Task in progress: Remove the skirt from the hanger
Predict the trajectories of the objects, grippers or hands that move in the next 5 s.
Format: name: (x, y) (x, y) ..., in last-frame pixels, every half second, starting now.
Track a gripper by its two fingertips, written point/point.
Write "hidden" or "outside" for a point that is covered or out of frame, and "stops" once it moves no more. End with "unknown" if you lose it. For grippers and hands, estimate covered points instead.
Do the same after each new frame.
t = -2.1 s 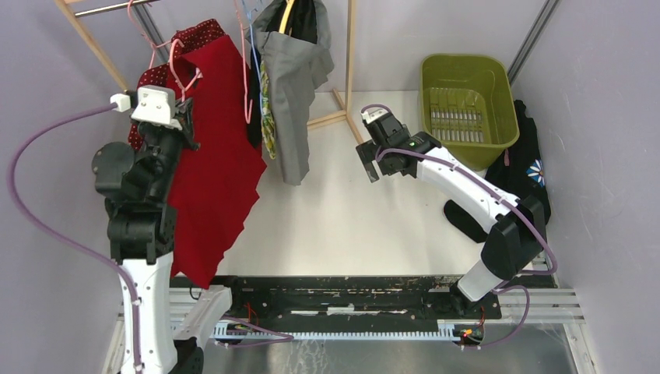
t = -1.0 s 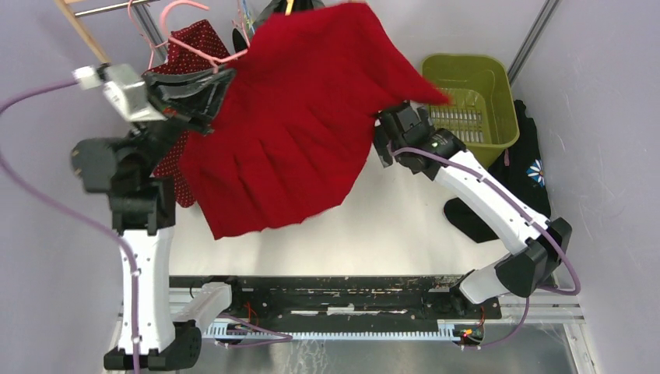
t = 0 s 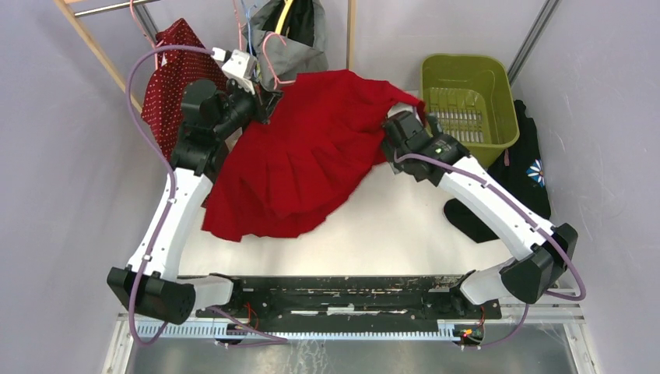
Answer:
plain red skirt: (301, 155) (281, 143) (288, 159) (304, 172) (315, 180) (315, 180) (314, 180) (312, 176) (315, 161) (316, 149) (312, 164)
pink wire hanger: (276, 93) (274, 86) (297, 111) (311, 122) (320, 129) (320, 129) (319, 129) (315, 125) (319, 109) (321, 99) (314, 112)
robot's left gripper: (280, 91)/(280, 91) (278, 82)/(278, 82) (306, 113)/(306, 113) (322, 127)/(322, 127) (328, 126)/(328, 126) (327, 126)/(327, 126) (327, 127)/(327, 127) (326, 123)/(326, 123) (334, 86)/(334, 86) (327, 95)/(327, 95) (321, 110)/(321, 110)
robot's right gripper: (404, 157)/(435, 144) (404, 154)/(437, 142) (361, 115)/(392, 103) (342, 121)/(369, 113) (332, 124)/(356, 118) (331, 122)/(354, 117) (333, 122)/(351, 118) (339, 129)/(339, 129) (351, 133)/(351, 133) (372, 107)/(372, 107) (363, 109)/(365, 108)

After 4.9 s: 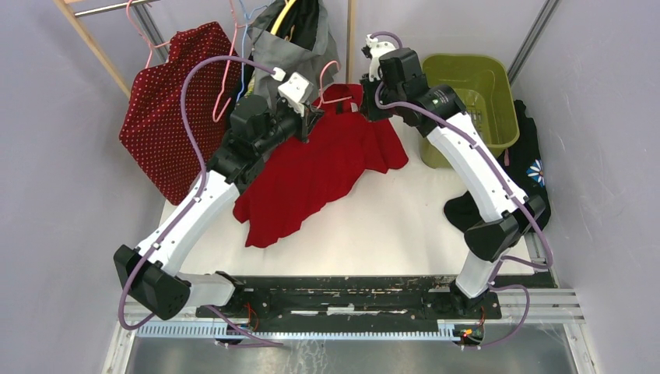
plain red skirt: (312, 164) (312, 164) (311, 164) (309, 169) (302, 177) (288, 194) (284, 192) (294, 172) (309, 151) stops
pink wire hanger: (315, 112) (314, 112) (313, 112) (309, 119) (302, 129) (278, 146) (295, 116) (315, 77) (329, 58) (334, 59) (341, 49)
robot's left gripper: (321, 110)/(321, 110) (321, 110)/(321, 110) (322, 110)/(322, 110) (317, 113)/(317, 113) (313, 131)/(313, 131) (284, 145)/(284, 145) (284, 122)/(284, 122) (319, 63)/(319, 63) (336, 55)/(336, 55) (339, 54)/(339, 54) (341, 47)/(341, 47)
robot's right gripper: (362, 109)/(363, 109) (360, 107)/(374, 104) (343, 106)/(358, 101) (359, 105)/(359, 105) (360, 102)/(360, 102) (393, 89)/(393, 89) (414, 98)/(414, 98) (382, 107)/(384, 107) (332, 123)/(346, 114) (314, 141)/(324, 133) (314, 146)/(314, 146)

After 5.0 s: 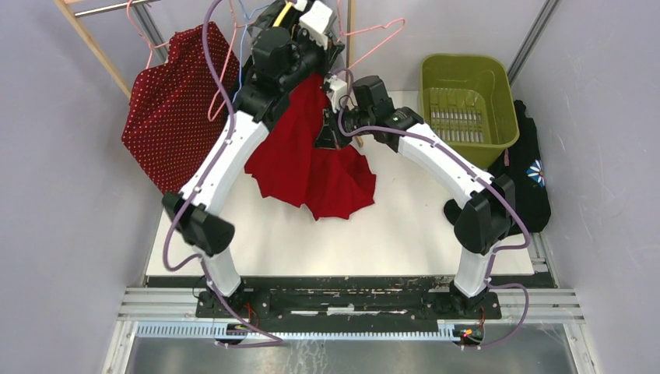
plain red skirt: (307, 154) (318, 173) (323, 197) (405, 95) (443, 88) (467, 93) (471, 102) (463, 107) stops
pink wire hanger: (341, 48) (334, 36) (324, 39) (300, 65) (292, 103) (286, 115) (285, 117) (285, 117) (285, 114) (268, 94) (181, 95)
robot's left gripper: (343, 43)/(343, 43) (350, 7)/(350, 7) (337, 1)/(337, 1) (300, 49)/(300, 49) (296, 103)/(296, 103) (288, 106)/(288, 106) (288, 109)/(288, 109) (288, 110)/(288, 110) (287, 106)/(287, 106) (283, 82)/(283, 82) (169, 82)/(169, 82)
robot's right gripper: (313, 147)/(313, 147) (310, 180)/(310, 180) (331, 175)/(331, 175) (419, 41)/(419, 41) (492, 27)/(492, 27) (538, 44)/(538, 44) (556, 70)/(556, 70) (444, 85)/(444, 85) (437, 90)/(449, 90) (430, 61)/(445, 61) (411, 73)/(422, 73)

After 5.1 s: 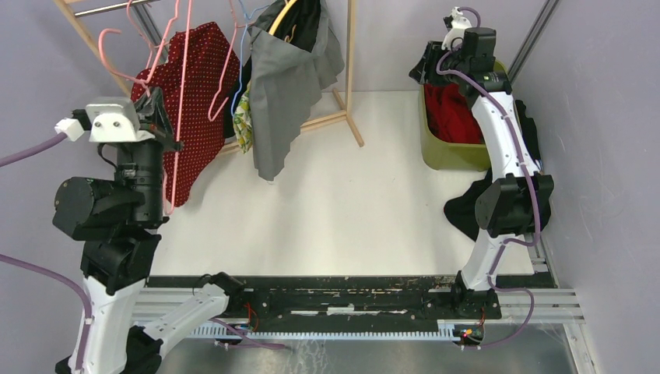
pink wire hanger: (158, 97) (204, 85) (195, 53) (200, 45) (201, 42) (208, 51) (209, 52) (211, 59) (207, 62) (204, 58) (202, 56)
robot's left gripper: (162, 85)/(162, 85) (202, 83)/(202, 83) (188, 56)/(188, 56) (195, 42)/(195, 42) (194, 26)/(194, 26) (199, 37)/(199, 37) (202, 37)/(202, 37) (193, 42)/(215, 43) (169, 47)/(199, 49) (145, 47)/(167, 46) (150, 57)/(167, 56)
robot's right gripper: (410, 73)/(421, 73) (409, 73)/(419, 73) (407, 73)/(417, 73) (406, 74)/(415, 74) (404, 79)/(412, 79) (404, 78)/(412, 79) (406, 78)/(414, 79) (406, 78)/(414, 79) (405, 81)/(413, 81) stops

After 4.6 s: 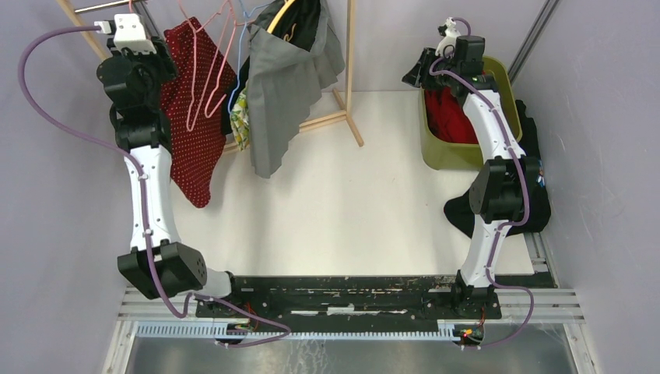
red polka-dot skirt: (190, 110) (191, 104) (191, 91) (189, 84) (192, 89) (204, 107) (223, 116) (241, 125) (260, 134) (279, 143) (297, 152)
pink wire hanger: (160, 54) (160, 51) (160, 43) (156, 42) (157, 55) (173, 73) (198, 79) (223, 85) (248, 91) (273, 97) (298, 103)
robot's left gripper: (143, 47)/(165, 45) (154, 57)/(164, 57) (164, 52)/(164, 52) (162, 52)/(162, 52) (160, 47)/(160, 47) (168, 88)/(168, 88) (178, 115)/(178, 115) (137, 111)/(137, 111) (185, 74)/(185, 74) (275, 84)/(275, 84) (315, 109)/(315, 109)
robot's right gripper: (403, 79)/(410, 80) (402, 81)/(409, 82) (405, 81)/(412, 83) (403, 86)/(409, 88) (402, 89)/(408, 90) (403, 93)/(407, 94) (404, 95)/(408, 96) (403, 95)/(407, 95) (397, 95)/(401, 95) (403, 85)/(403, 85) (389, 75)/(389, 75)

